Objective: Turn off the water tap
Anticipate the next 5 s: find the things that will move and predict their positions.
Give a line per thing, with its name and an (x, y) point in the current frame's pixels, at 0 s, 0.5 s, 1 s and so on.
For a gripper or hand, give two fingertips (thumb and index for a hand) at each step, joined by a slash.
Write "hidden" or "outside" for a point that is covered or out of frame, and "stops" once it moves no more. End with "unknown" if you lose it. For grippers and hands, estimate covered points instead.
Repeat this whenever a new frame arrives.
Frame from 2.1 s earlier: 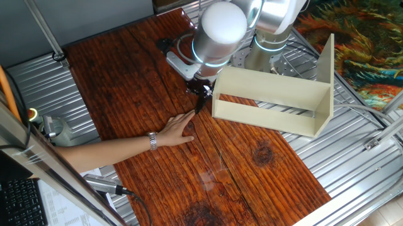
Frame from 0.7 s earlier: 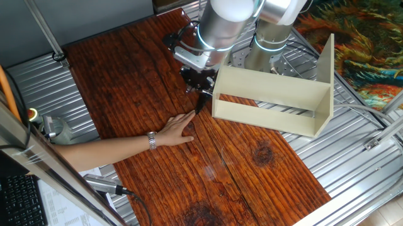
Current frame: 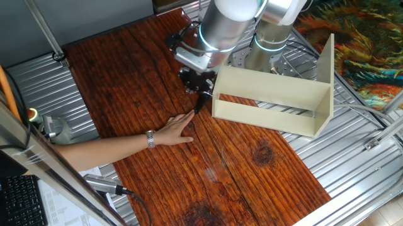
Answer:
chrome tap lever: (207, 82) hidden hidden hidden hidden hidden hidden (198, 81) stops
human hand: (193, 139)/(195, 113) (175, 156)/(178, 130) (157, 172)/(161, 147) (128, 190)/(135, 167) outside outside outside outside outside outside outside

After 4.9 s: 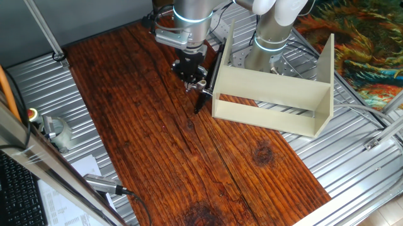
gripper: (188, 87)/(188, 87) (189, 84)/(189, 84) (189, 84)/(189, 84) (189, 84)/(189, 84) (189, 84)/(189, 84) (185, 87)/(185, 87) (187, 89)/(187, 89) (188, 82)/(188, 82) (187, 84)/(187, 84) (187, 84)/(187, 84) (181, 79)/(181, 79)

